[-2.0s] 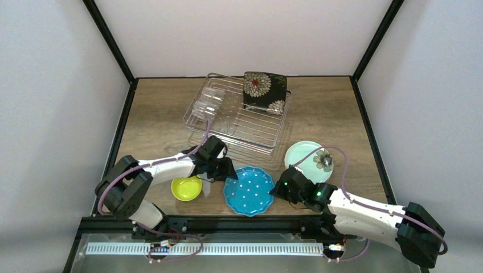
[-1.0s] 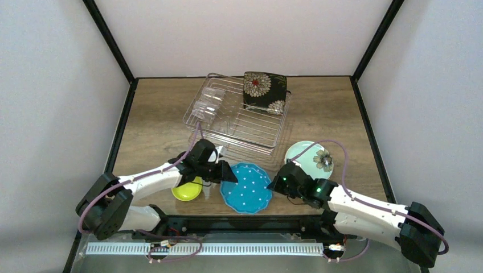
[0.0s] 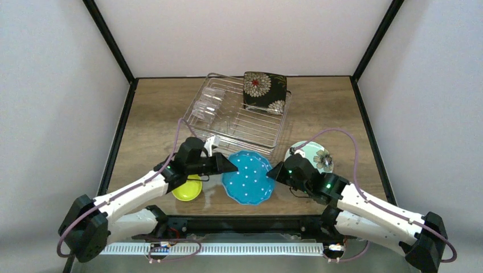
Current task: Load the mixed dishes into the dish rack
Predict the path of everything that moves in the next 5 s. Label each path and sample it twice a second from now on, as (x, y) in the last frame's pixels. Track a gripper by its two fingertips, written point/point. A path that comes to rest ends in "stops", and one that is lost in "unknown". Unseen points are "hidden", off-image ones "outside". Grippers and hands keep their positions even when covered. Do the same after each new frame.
blue polka-dot plate: (248, 177) (243, 177) (238, 176) (235, 173) (233, 172) (231, 171) (227, 173) (222, 174) (220, 176) (219, 177) (222, 173)
wire dish rack: (238, 117) (238, 117) (238, 117) (238, 117) (238, 117) (237, 117) (236, 118) (232, 120) (230, 123) stops
black floral square plate: (265, 93) (265, 93) (265, 93) (265, 93) (265, 93) (265, 93) (265, 95) (264, 100) (264, 103) stops
left gripper: (239, 170)/(235, 170) (232, 170)/(229, 171) (227, 169)/(224, 170) (224, 166)/(221, 167) (223, 164)/(219, 165) (221, 164)/(218, 165) (217, 165)/(214, 166) (211, 167)/(208, 168) (208, 169)/(205, 169) (207, 170)/(204, 170) (209, 166)/(207, 166)
right gripper: (266, 174)/(269, 176) (263, 155)/(268, 161) (271, 137)/(276, 141) (271, 120)/(275, 123) (274, 114)/(279, 116) (277, 112)/(281, 114) (272, 112)/(276, 115) (260, 114)/(264, 117) (251, 118)/(254, 121) (248, 120)/(252, 124) (258, 122)/(264, 126)

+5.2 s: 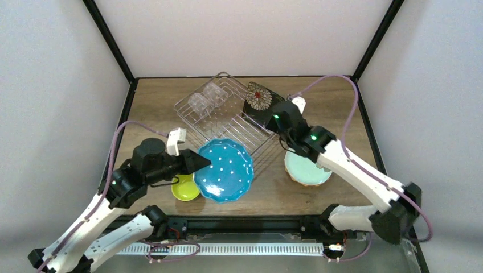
blue polka-dot plate: (223, 170) (239, 146) (239, 128) (238, 116) (236, 113) (234, 109) (235, 110) (238, 113) (240, 113) (238, 120) (240, 118)
left gripper: (211, 163)/(208, 164) (228, 138)/(225, 139) (227, 121)/(224, 122) (226, 109)/(223, 110) (224, 106)/(221, 108) (222, 103)/(219, 105) (224, 104)/(221, 105) (227, 106)/(224, 107) (229, 106)/(226, 107) (230, 105)/(226, 108) (225, 99)/(223, 103)
right gripper: (264, 124)/(269, 128) (266, 122)/(272, 128) (268, 120)/(272, 127) (267, 118)/(271, 125) (264, 116)/(268, 121) (260, 114)/(265, 118) (257, 113)/(261, 116) (253, 112)/(258, 115) stops

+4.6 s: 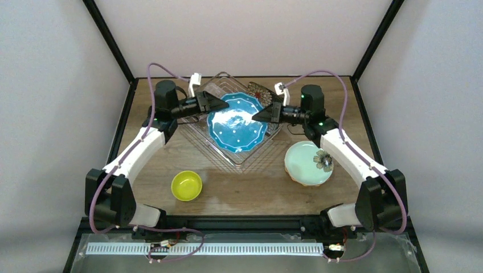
blue polka-dot plate: (238, 122) (240, 117) (246, 112) (254, 110) (258, 107) (256, 105) (253, 105) (252, 110) stops
left gripper: (230, 105)/(226, 108) (224, 98)/(222, 102) (197, 95)/(193, 105) (188, 102)/(185, 112) (186, 109)/(183, 118) (185, 112)/(183, 121) (184, 114)/(182, 123) (183, 116)/(182, 125) stops
right gripper: (251, 118)/(255, 118) (254, 112)/(258, 113) (259, 105)/(262, 107) (265, 103)/(268, 104) (266, 100)/(269, 101) (262, 100)/(265, 101) (257, 104)/(260, 105) (256, 109)/(259, 111) (256, 111)/(259, 113) stops

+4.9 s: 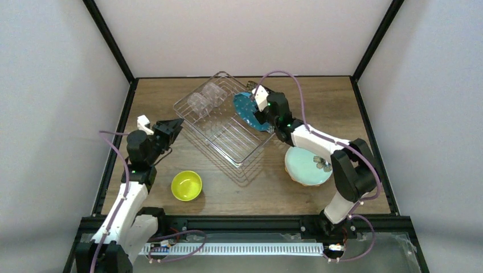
left gripper: (183, 119)/(182, 127) (183, 121)/(181, 130) (182, 123)/(181, 132) (182, 126)/(180, 134) (181, 128)/(179, 137) (191, 130)/(187, 138) (226, 137)/(222, 140) (262, 150)/(259, 149) (280, 158)/(278, 155) (289, 161)/(286, 159) (294, 162)/(291, 159)
right gripper: (254, 114)/(257, 115) (254, 111)/(258, 112) (254, 107)/(260, 109) (255, 104)/(262, 105) (264, 99)/(271, 101) (291, 107)/(295, 118) (315, 132)/(321, 139) (329, 140)/(333, 147) (333, 143)/(336, 151) (331, 146)/(335, 155) (329, 147)/(333, 156)

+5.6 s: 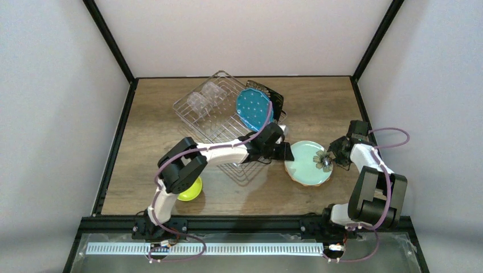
mint green flower plate: (309, 163) (309, 163) (309, 163) (309, 163) (310, 162) (311, 161) (311, 162) (315, 168) (316, 172) (309, 167) (301, 158)
left gripper: (294, 160)/(291, 158) (291, 159)/(288, 158) (293, 161)/(290, 159) (295, 161)/(291, 160) (298, 159)/(294, 159) (301, 157)/(296, 158) (302, 157)/(298, 158) (304, 164)/(300, 164) (304, 169)/(300, 168) (297, 164)/(294, 164) (288, 156)/(286, 157)
right gripper: (328, 149)/(333, 157) (327, 149)/(333, 157) (327, 149)/(333, 157) (327, 149)/(333, 157) (327, 149)/(333, 157) (327, 149)/(333, 157) (326, 148)/(333, 157) (325, 147)/(332, 156) (325, 146)/(332, 155) (325, 143)/(333, 152) (326, 138)/(333, 147)

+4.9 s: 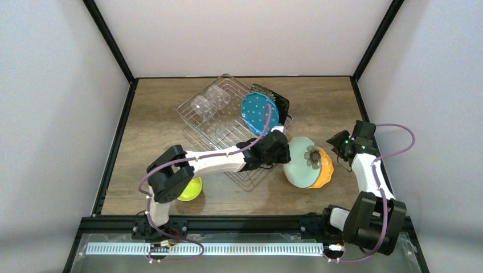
mint green flower plate: (303, 162) (292, 143) (253, 118) (251, 115) (251, 115) (252, 116) (251, 118) (249, 115) (251, 115) (255, 117) (259, 118)
left gripper: (291, 160)/(288, 161) (278, 143)/(275, 144) (240, 123)/(236, 124) (237, 120)/(234, 121) (236, 119)/(233, 121) (238, 121)/(234, 122) (238, 121)/(234, 123) (219, 108)/(214, 115) (207, 105)/(202, 114) (204, 111)/(199, 119) (201, 116)/(196, 124)
right gripper: (326, 141)/(333, 150) (328, 127)/(335, 136) (311, 115)/(318, 122) (288, 117)/(294, 122) (274, 118)/(279, 122) (265, 118)/(270, 121) (260, 119)/(264, 121) (259, 115)/(262, 117) (260, 114)/(263, 115) (262, 115)/(265, 116) (264, 116)/(267, 118)

